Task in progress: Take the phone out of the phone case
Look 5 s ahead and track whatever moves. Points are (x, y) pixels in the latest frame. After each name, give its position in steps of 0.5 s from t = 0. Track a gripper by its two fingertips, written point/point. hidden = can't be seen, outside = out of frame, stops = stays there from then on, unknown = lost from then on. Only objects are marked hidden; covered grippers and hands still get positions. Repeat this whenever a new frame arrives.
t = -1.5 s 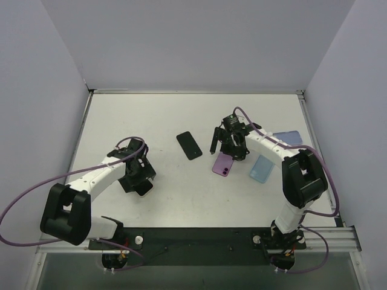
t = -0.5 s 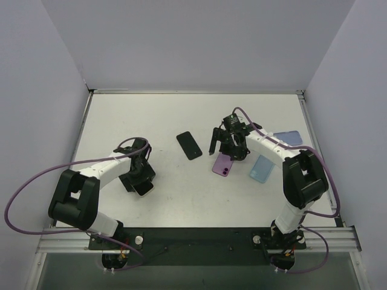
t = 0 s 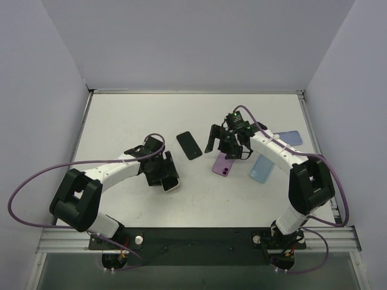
light blue phone: (168, 176) (175, 174) (182, 171) (189, 168) (191, 159) (186, 152) (185, 154) (184, 155) (184, 156) (184, 156) (182, 147)
beige translucent phone case: (168, 176) (175, 174) (182, 171) (189, 168) (191, 159) (186, 152) (185, 154) (184, 155) (184, 156) (184, 156) (182, 147)
robot's left gripper: (162, 184)/(178, 177) (177, 178)/(191, 171) (180, 179)/(193, 171) (178, 173)/(190, 164) (182, 175)/(187, 163) (190, 166)/(190, 159) (190, 160)/(190, 158) (189, 166)/(189, 163) (189, 163)/(188, 160) (189, 164)/(189, 162) (188, 157)/(188, 155)
robot's right gripper: (206, 152)/(224, 157) (193, 154)/(208, 160) (188, 167)/(188, 167) (190, 163)/(190, 163) (194, 156)/(194, 156) (187, 149)/(188, 150) (187, 149)/(187, 151) (195, 137)/(197, 143) (192, 139)/(194, 146) (188, 143)/(188, 143) (187, 130)/(187, 130)

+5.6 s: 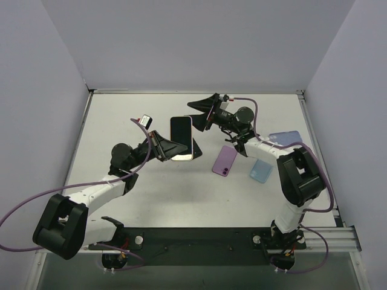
light blue phone: (181, 138) (180, 137) (179, 136) (178, 137) (178, 138) (177, 136) (175, 127) (169, 116) (166, 109) (161, 107) (159, 107)
beige translucent phone case: (181, 138) (180, 137) (179, 136) (178, 137) (178, 138) (177, 136) (175, 127) (169, 116) (166, 109) (161, 107) (159, 107)
robot's left gripper: (187, 147)/(187, 146) (185, 145)/(184, 144) (185, 145)/(185, 144) (185, 145)/(184, 144) (184, 146)/(184, 145) (184, 145)/(183, 144) (182, 135)/(182, 134) (179, 123)/(178, 123) (177, 119)/(176, 119) (172, 116)/(172, 118) (171, 116)/(171, 118)
robot's right gripper: (188, 105)/(184, 114) (187, 114)/(185, 120) (185, 120)/(185, 124) (183, 117)/(183, 119) (183, 116)/(183, 118) (180, 116)/(180, 117) (178, 103)/(177, 104) (171, 89)/(170, 90) (168, 82)/(167, 83) (161, 78)/(160, 80) (160, 78)/(158, 79)

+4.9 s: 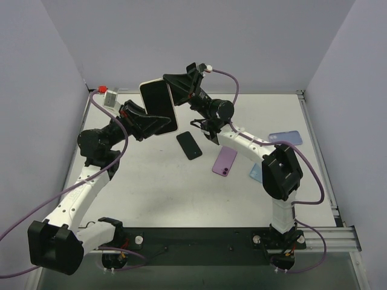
light blue phone: (159, 107) (159, 106) (161, 112) (161, 113) (163, 121) (167, 124) (169, 124) (169, 126) (169, 131) (176, 143) (187, 165)
beige translucent phone case: (159, 107) (159, 106) (161, 112) (161, 113) (163, 121) (167, 124) (169, 124) (169, 126) (169, 131) (177, 143) (189, 165)
robot's left gripper: (171, 116)/(171, 119) (171, 116)/(171, 119) (172, 122)/(172, 124) (172, 122)/(172, 124) (172, 130)/(173, 133) (177, 132)/(177, 132) (178, 130)/(177, 129) (174, 136)/(173, 135) (176, 140)/(175, 139) (179, 139)/(177, 138) (157, 131)/(160, 124)
robot's right gripper: (160, 78)/(158, 79) (161, 77)/(159, 79) (164, 84)/(162, 85) (163, 84)/(160, 86) (164, 97)/(162, 98) (171, 104)/(171, 105) (175, 110)/(174, 116) (175, 120)/(175, 124) (174, 125)/(174, 125) (181, 129)/(181, 129) (194, 154)/(195, 154)

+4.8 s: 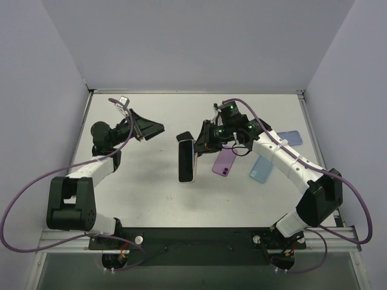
light blue phone: (186, 161) (189, 172) (192, 184) (193, 192) (193, 192) (189, 191) (189, 191) (189, 191) (189, 190) (187, 190) (183, 188)
beige translucent phone case: (188, 161) (191, 173) (194, 185) (196, 192) (195, 192) (194, 192) (194, 192) stops
robot's left gripper: (164, 129)/(164, 125) (147, 143)/(156, 133) (147, 154)/(156, 143) (147, 156)/(156, 145) (148, 161)/(157, 150) (167, 182)/(177, 170) (172, 184)/(181, 171) (167, 188)/(174, 171) (174, 186)/(181, 170) (178, 183)/(186, 173) (177, 180)/(177, 180)
robot's right gripper: (192, 151)/(192, 151) (194, 173)/(195, 173) (195, 178)/(197, 178) (192, 180)/(195, 179) (192, 183)/(194, 182) (189, 186)/(193, 184) (189, 185)/(192, 184) (191, 182)/(191, 182) (191, 181)/(191, 181) stops

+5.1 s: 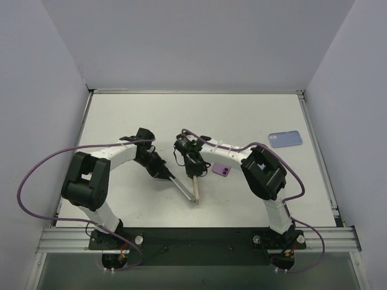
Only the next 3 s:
light blue phone: (181, 188) (166, 154) (170, 154) (168, 157) (168, 152) (168, 155) (169, 156)
beige translucent phone case: (196, 188) (210, 159) (234, 127) (241, 129) stops
robot's left gripper: (173, 179)/(174, 178) (154, 147)/(155, 146) (159, 144)/(160, 143) (158, 150)/(159, 150) (158, 143)/(159, 142) (152, 151)/(163, 141) (143, 155)/(157, 146)
robot's right gripper: (193, 176)/(194, 176) (210, 148)/(211, 148) (238, 118)/(239, 118) (255, 110)/(262, 121) (238, 120)/(249, 130) (240, 138)/(253, 147) (252, 155)/(267, 163)

